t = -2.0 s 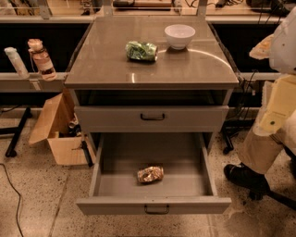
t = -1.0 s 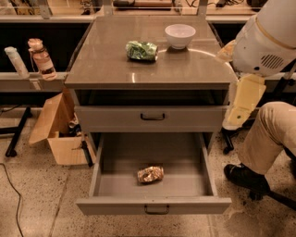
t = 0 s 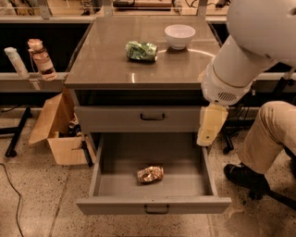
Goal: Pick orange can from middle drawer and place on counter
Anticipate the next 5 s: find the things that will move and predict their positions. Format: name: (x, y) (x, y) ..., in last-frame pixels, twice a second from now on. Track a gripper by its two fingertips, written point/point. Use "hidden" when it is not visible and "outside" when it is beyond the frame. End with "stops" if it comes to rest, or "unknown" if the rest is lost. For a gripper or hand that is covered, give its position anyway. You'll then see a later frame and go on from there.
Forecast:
yellow-fingered robot gripper: (203, 144)/(199, 79) (200, 146)/(196, 83) (196, 151)/(193, 92) (190, 157)/(191, 102) (186, 164)/(189, 114) (180, 169)/(183, 123) (173, 174)/(176, 131) (170, 176)/(171, 134) (165, 179)/(166, 137) (159, 180)/(159, 138) (155, 181)/(154, 138)

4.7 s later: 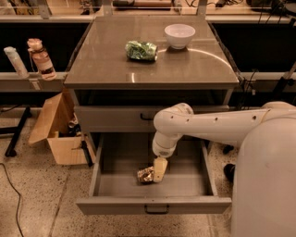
yellow-fingered robot gripper: (157, 181)/(157, 139) (155, 181)/(154, 138) (155, 182)/(154, 142) (155, 183)/(155, 147) (155, 184)/(156, 150) (154, 185)/(155, 153) (153, 184)/(154, 156) (152, 179)/(153, 161) (152, 177)/(152, 163) (152, 178)/(153, 164) (154, 180)/(155, 165)

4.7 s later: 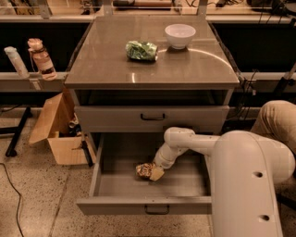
crushed orange can: (148, 170) (152, 172) (155, 173) (156, 171) (151, 163) (146, 155) (142, 146) (138, 139) (132, 128) (125, 110) (116, 90)
yellow-fingered robot gripper: (152, 179)/(153, 164) (155, 181)/(156, 165) (159, 183)/(159, 167) (160, 181)/(160, 164) (157, 173)/(155, 155) (154, 165)/(150, 146) (150, 156)/(146, 136) (147, 150)/(142, 130) (142, 139)/(137, 117) (137, 121)/(129, 99) (129, 101)/(121, 78)

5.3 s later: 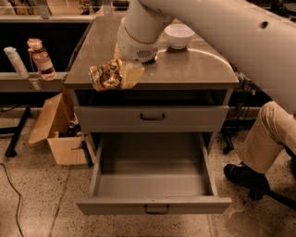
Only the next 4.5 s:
crushed orange can: (110, 75) (108, 64) (116, 65) (124, 70) (125, 71) (121, 66) (117, 61) stops
yellow-fingered robot gripper: (124, 87)/(115, 62) (123, 75)/(113, 51) (129, 76)/(121, 53) (136, 81)/(128, 60) (136, 82)/(130, 61) (132, 76)/(125, 56) (128, 71)/(121, 51) (129, 70)/(121, 51) (129, 72)/(121, 49) (129, 73)/(122, 46)

